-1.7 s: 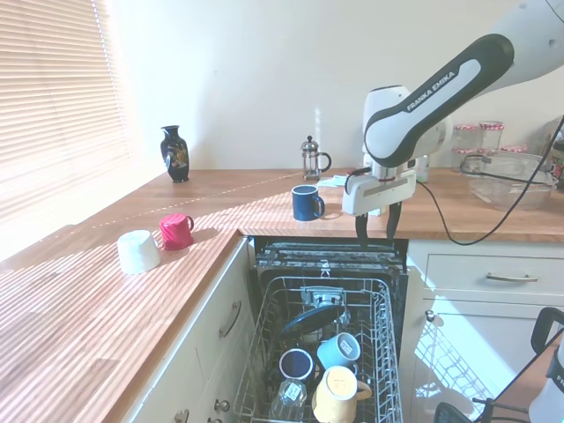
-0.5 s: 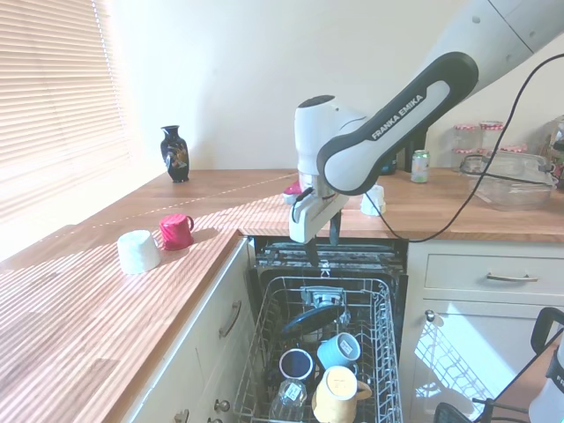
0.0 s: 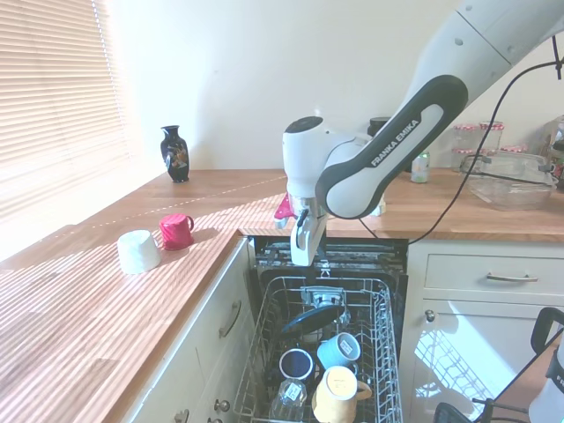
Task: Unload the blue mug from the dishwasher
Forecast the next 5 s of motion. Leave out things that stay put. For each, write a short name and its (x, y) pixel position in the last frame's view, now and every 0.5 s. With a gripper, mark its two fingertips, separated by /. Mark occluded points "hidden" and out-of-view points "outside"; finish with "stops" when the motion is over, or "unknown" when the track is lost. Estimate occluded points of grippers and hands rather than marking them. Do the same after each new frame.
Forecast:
robot gripper: (316, 284)/(322, 260) (305, 315)/(312, 291) (295, 347)/(301, 322) (282, 363)/(290, 337) (277, 364)/(284, 339) (274, 377)/(281, 351) (276, 376)/(282, 350) (280, 378)/(285, 353) (285, 385)/(290, 360) (291, 393)/(294, 367) (291, 390)/(294, 370)

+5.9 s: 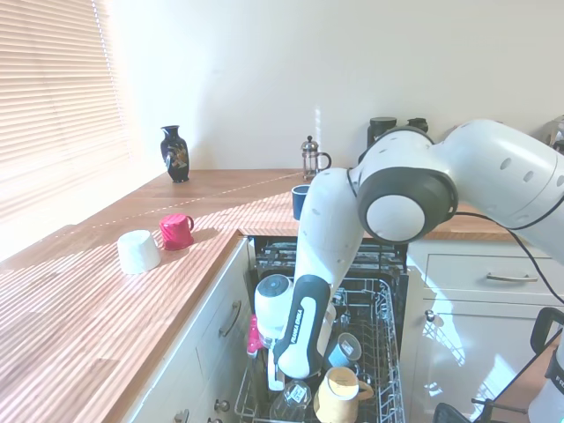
navy blue mug with white rim: (301, 371) (302, 371) (303, 367) (301, 356) (297, 331) (299, 293) (306, 260) (319, 230) (331, 214) (341, 206) (346, 205)
robot gripper: (288, 382)/(290, 373) (288, 379)/(290, 375) (287, 373)/(289, 369) (283, 359)/(285, 354) (280, 332)/(281, 328) (280, 295)/(282, 291) (288, 261)/(290, 258) (301, 231)/(303, 227) (314, 214)/(316, 210) (325, 204)/(326, 202) (329, 203)/(332, 200)

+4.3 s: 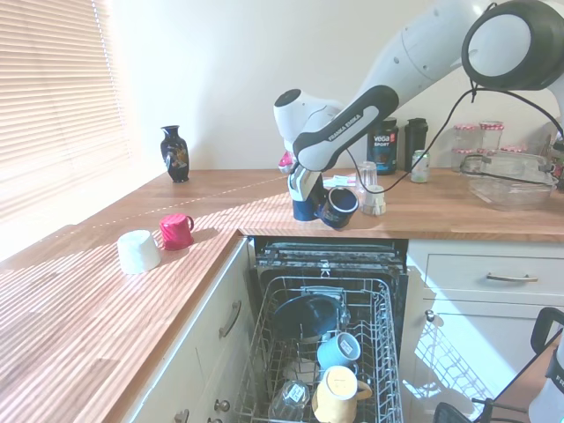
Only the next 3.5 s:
navy blue mug with white rim: (337, 207) (347, 205) (345, 205) (347, 199) (339, 200) stops
robot gripper: (321, 206)/(323, 204) (330, 202)/(332, 199) (328, 204)/(330, 202) (330, 202)/(333, 199) (322, 201)/(324, 199) (321, 203)/(323, 201) (322, 205)/(329, 200) (322, 191)/(332, 183)

